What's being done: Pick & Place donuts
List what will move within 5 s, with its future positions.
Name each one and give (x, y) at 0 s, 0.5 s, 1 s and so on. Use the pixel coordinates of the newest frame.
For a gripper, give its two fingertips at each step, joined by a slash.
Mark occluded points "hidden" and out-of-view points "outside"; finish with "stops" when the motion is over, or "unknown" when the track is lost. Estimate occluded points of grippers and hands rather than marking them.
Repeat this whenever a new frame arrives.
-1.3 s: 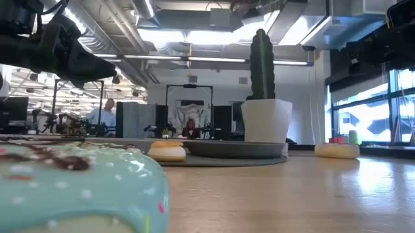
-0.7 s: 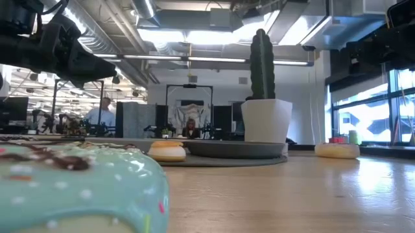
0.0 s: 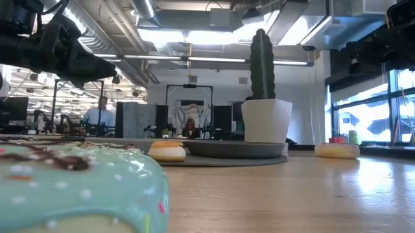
robot's left gripper: (116, 73)/(115, 69) (116, 73)/(115, 69) (116, 73)/(115, 69) (116, 73)/(115, 69) (116, 73)/(115, 69) (116, 73)/(115, 69) (116, 73)/(115, 69) (116, 74)/(115, 68) (116, 74)/(114, 68) (117, 63)/(114, 50) (102, 60)/(97, 48)
robot's right gripper: (373, 34)/(349, 45) (373, 34)/(349, 45) (373, 34)/(349, 45) (373, 34)/(349, 45) (373, 34)/(349, 46) (372, 32)/(348, 48) (368, 33)/(343, 50) (364, 34)/(338, 51) (364, 34)/(338, 51) (359, 35)/(335, 52) (350, 37)/(331, 54)

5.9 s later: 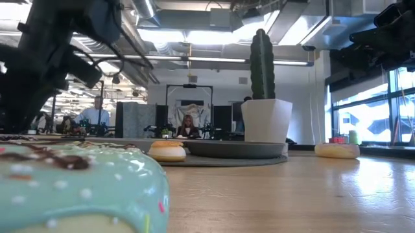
chocolate-iced donut: (12, 145) (12, 145) (8, 142) (96, 107) (139, 129) (136, 134) (134, 138) stops
robot's left gripper: (22, 127)/(13, 128) (16, 140)/(5, 142) (1, 135)/(0, 135) (107, 100)/(107, 100) (136, 124)/(136, 124) (131, 135)/(132, 135) (129, 129)/(132, 131) (166, 105)/(168, 104) (190, 76)/(186, 69) (179, 107)/(177, 106) (173, 144)/(171, 145)

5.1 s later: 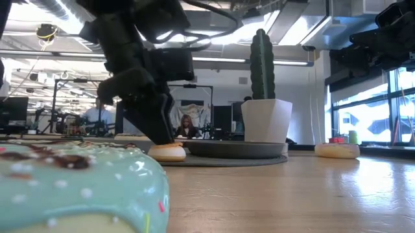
small orange-topped donut: (167, 151) (172, 135) (219, 97) (225, 123) (230, 140) (231, 143) (234, 143) stops
robot's left gripper: (173, 150)/(170, 151) (179, 130)/(179, 130) (219, 95)/(219, 95) (224, 122)/(224, 122) (229, 142)/(229, 142) (229, 144)/(230, 144) (229, 136)/(233, 135) (226, 112)/(231, 111) (226, 113)/(232, 110) (216, 56)/(219, 52) (135, 21)/(128, 9)
robot's right gripper: (350, 38)/(331, 54) (350, 38)/(331, 54) (350, 38)/(331, 54) (350, 39)/(331, 53) (350, 39)/(331, 53) (350, 39)/(331, 53) (350, 39)/(331, 53) (350, 39)/(331, 53) (350, 39)/(331, 53) (333, 39)/(322, 56) (322, 44)/(318, 53)

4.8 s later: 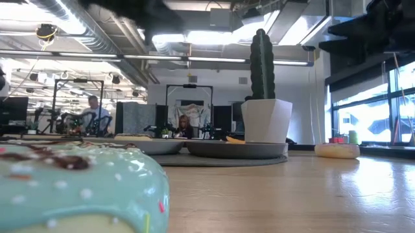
pink-iced donut: (337, 151) (337, 151) (337, 151) (337, 151) (337, 151) (337, 151) (338, 151) (332, 147) (292, 121) (252, 94) (230, 77)
robot's left gripper: (179, 29)/(179, 22) (118, 37)/(108, 26) (127, 37)/(115, 30) (135, 30)/(124, 23) (134, 31)/(124, 23) (134, 30)/(124, 23) (134, 30)/(124, 22) (134, 30)/(124, 22) (143, 18)/(134, 9) (179, 44)/(179, 40) (200, 58)/(203, 55)
robot's right gripper: (327, 31)/(319, 45) (320, 47)/(319, 56) (314, 38)/(312, 46) (341, 112)/(355, 110) (337, 135)/(350, 127) (336, 147)/(349, 140) (339, 148)/(345, 145) (341, 147)/(342, 146) (327, 126)/(327, 126) (245, 80)/(245, 80) (235, 75)/(235, 75)

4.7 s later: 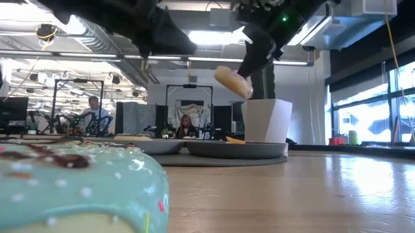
pink-iced donut: (233, 82) (228, 72) (221, 71) (219, 73) (219, 75) (220, 78) (219, 80) (218, 80) (211, 82) (199, 85) (186, 98)
robot's left gripper: (194, 52)/(197, 49) (200, 63)/(205, 55) (202, 60)/(212, 41) (199, 65)/(210, 48) (201, 58)/(208, 45) (208, 64)/(213, 54) (205, 73)/(211, 65) (204, 76)/(208, 72) (206, 74)/(206, 74) (198, 72)/(198, 72) (157, 100)/(157, 100)
robot's right gripper: (237, 79)/(237, 79) (231, 67)/(231, 67) (227, 67)/(227, 67) (220, 66)/(221, 66) (223, 71)/(223, 71) (221, 68)/(221, 68) (219, 67)/(219, 67) (215, 64)/(215, 64) (215, 64)/(216, 64) (217, 60)/(221, 60) (237, 55)/(240, 56)

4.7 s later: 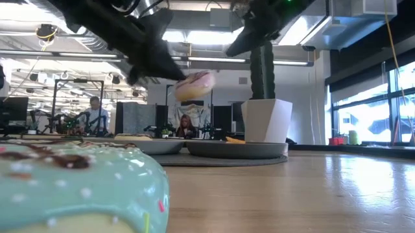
pink-iced donut: (195, 86) (180, 106) (166, 126) (161, 135) (160, 138) (160, 140) stops
robot's left gripper: (182, 79)/(182, 79) (156, 103)/(156, 103) (154, 124)/(154, 124) (153, 126)/(155, 125) (151, 127)/(157, 124) (164, 99)/(170, 93) (160, 95)/(166, 90) (159, 96)/(164, 91) (160, 96)/(164, 91) (157, 98)/(162, 93) (157, 98)/(161, 94)
robot's right gripper: (229, 54)/(232, 55) (237, 56)/(240, 57) (240, 59)/(242, 59) (241, 60)/(244, 61) (240, 63)/(243, 64) (226, 97)/(231, 95) (212, 129)/(218, 125) (213, 143)/(221, 140) (221, 144)/(229, 141) (222, 146)/(228, 144) (225, 149)/(226, 148)

